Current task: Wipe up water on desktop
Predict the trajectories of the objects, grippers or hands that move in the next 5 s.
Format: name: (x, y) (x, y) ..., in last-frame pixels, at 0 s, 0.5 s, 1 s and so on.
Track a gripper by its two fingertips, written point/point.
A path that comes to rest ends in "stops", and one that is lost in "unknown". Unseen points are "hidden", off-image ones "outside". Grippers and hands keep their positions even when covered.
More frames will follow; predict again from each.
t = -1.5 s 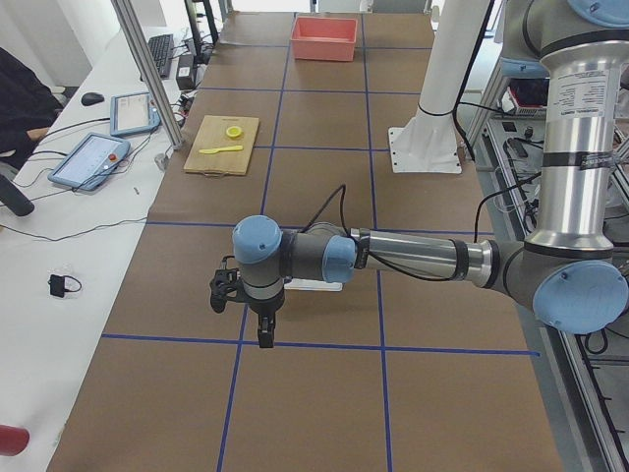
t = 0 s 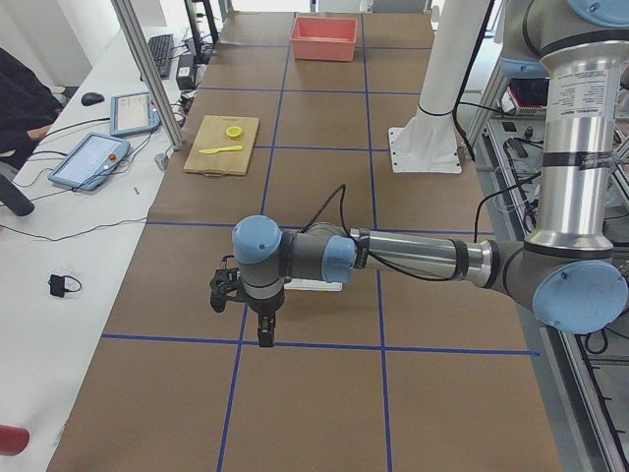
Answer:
robot's left gripper: (269, 342)/(272, 307) (270, 344)/(272, 309) (271, 345)/(273, 310) (270, 344)/(272, 308) (266, 339)/(269, 304) (261, 329)/(265, 295) (247, 295)/(250, 262) (258, 264)/(254, 234) (262, 272)/(259, 244) (266, 269)/(264, 245) (267, 262)/(266, 252)

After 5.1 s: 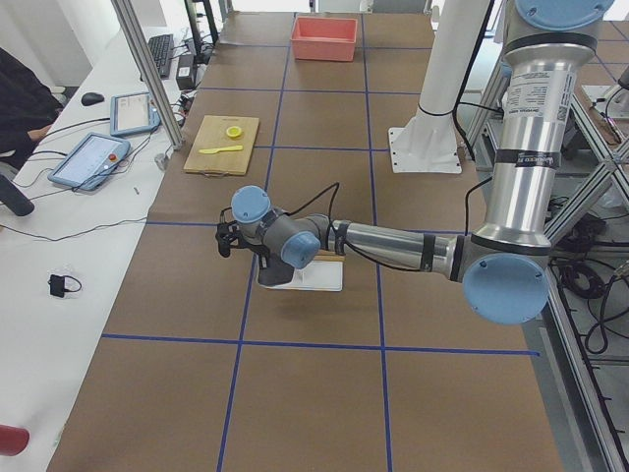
dark gray cloth: (276, 265) (276, 265) (276, 265) (276, 265) (276, 265) (276, 265) (276, 264) (275, 261) (270, 256) (261, 234) (252, 194)
robot's left gripper: (266, 259)/(266, 256) (269, 260)/(269, 260) (272, 265)/(271, 248) (272, 264)/(270, 247) (272, 264)/(270, 248) (273, 264)/(271, 249) (273, 257)/(273, 256) (274, 257)/(274, 255) (267, 249)/(267, 248) (260, 234)/(260, 232) (247, 183)/(246, 182)
robot's right gripper: (313, 8)/(314, 1) (312, 8)/(314, 1) (312, 8)/(314, 1) (312, 8)/(314, 1) (313, 9)/(314, 1) (313, 9)/(314, 2) (313, 9)/(315, 2) (313, 9)/(314, 2) (312, 9)/(313, 2) (309, 9)/(311, 2) (301, 7)/(301, 1)

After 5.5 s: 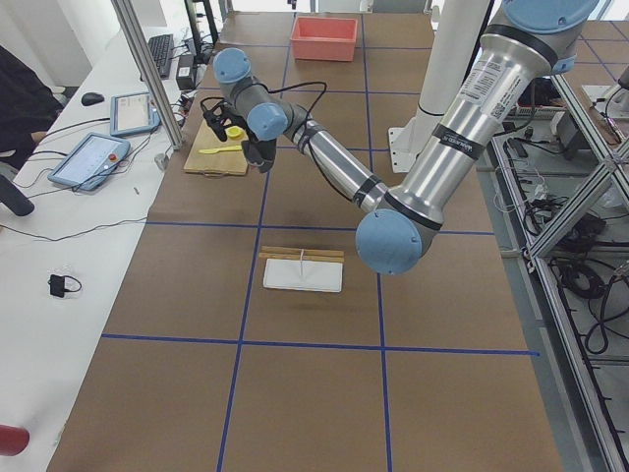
dark gray cloth: (258, 152) (271, 130) (283, 113) (293, 100) (302, 90) (303, 90) (304, 90) (305, 90) (303, 88) (302, 87) hidden
robot's left gripper: (254, 142)/(254, 140) (268, 120)/(267, 119) (278, 104)/(277, 103) (291, 91)/(290, 90) (298, 81)/(297, 80) (300, 80)/(299, 79) (301, 78)/(300, 78) (301, 79)/(300, 78) (297, 86)/(288, 73) (289, 101)/(278, 81) (281, 118)/(271, 97)
robot's right gripper: (295, 11)/(290, 6) (291, 28)/(282, 25) (296, 43)/(283, 41) (304, 70)/(290, 66) (311, 84)/(296, 79) (315, 89)/(300, 84) (314, 90)/(303, 87) (309, 90)/(307, 90) (309, 88)/(308, 88) (306, 81)/(306, 81) (300, 61)/(300, 61)

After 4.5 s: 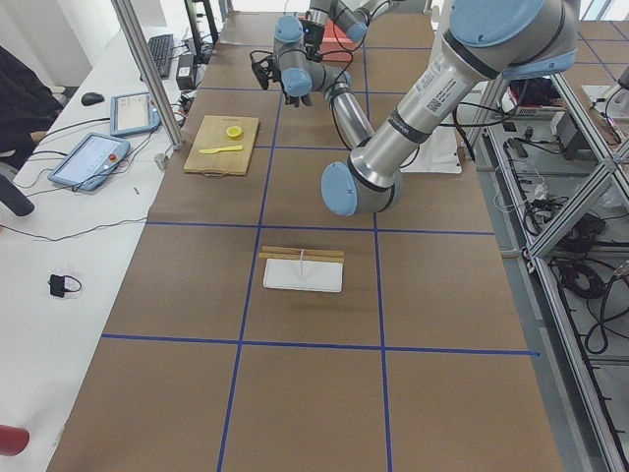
dark gray cloth: (302, 87) hidden hidden hidden hidden hidden hidden (337, 118) hidden hidden hidden
robot's left gripper: (288, 103)/(277, 83) (281, 120)/(270, 99) (271, 140)/(260, 118) (269, 157)/(259, 135) (268, 164)/(258, 141) (268, 168)/(258, 146) stops
robot's right gripper: (306, 79)/(305, 79) (300, 59)/(300, 59) (299, 48)/(298, 47) (303, 51)/(303, 51) (311, 70)/(311, 70) (322, 90)/(321, 89) (334, 104)/(333, 104) (348, 115)/(347, 115) (339, 116)/(338, 116) (314, 107)/(314, 107) (298, 95)/(297, 95)

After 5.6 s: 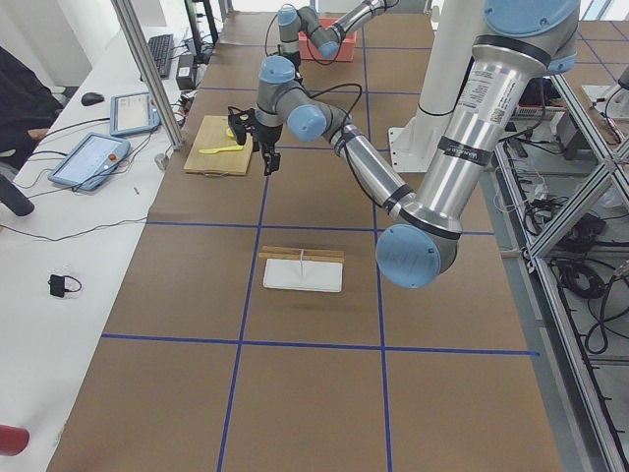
dark gray cloth: hidden hidden hidden (355, 117) (339, 106) (316, 94) (299, 72) (290, 41) (305, 28) (321, 20) (326, 18)
robot's left gripper: (267, 175)/(256, 153) (266, 176)/(256, 155) (265, 178)/(254, 156) (264, 178)/(254, 157) (265, 178)/(254, 156) (265, 178)/(254, 156) (265, 178)/(254, 156) (259, 178)/(248, 157) (257, 184)/(246, 163) (259, 188)/(248, 168) (261, 189)/(249, 168)
robot's right gripper: (297, 95)/(297, 95) (317, 106)/(317, 106) (347, 115)/(347, 115) (354, 114)/(354, 114) (335, 102)/(335, 101) (312, 85)/(312, 85) (293, 66)/(293, 66) (291, 28)/(291, 28) (309, 13)/(309, 13) (327, 8)/(327, 8) (334, 2)/(334, 2)

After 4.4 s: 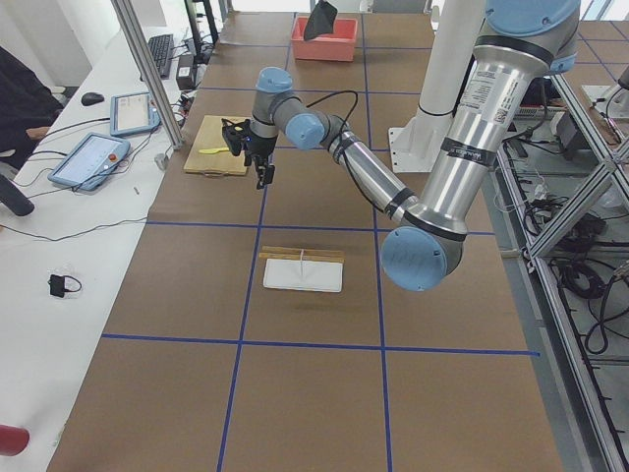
dark gray cloth: (320, 21) (326, 19) (330, 18) (332, 29) (333, 38) stops
robot's left gripper: (259, 188)/(248, 167) (261, 189)/(249, 168) (261, 190)/(250, 169) (261, 189)/(250, 169) (260, 191)/(250, 169) (243, 224)/(243, 200) (256, 297)/(265, 267) (267, 346)/(273, 311) (273, 350)/(276, 313) stops
robot's right gripper: (325, 9)/(325, 9) (333, 2)/(333, 2) (335, 5)/(335, 5) (337, 8)/(334, 3) (322, 1)/outside outside (316, 2)/outside (318, 6)/outside stops

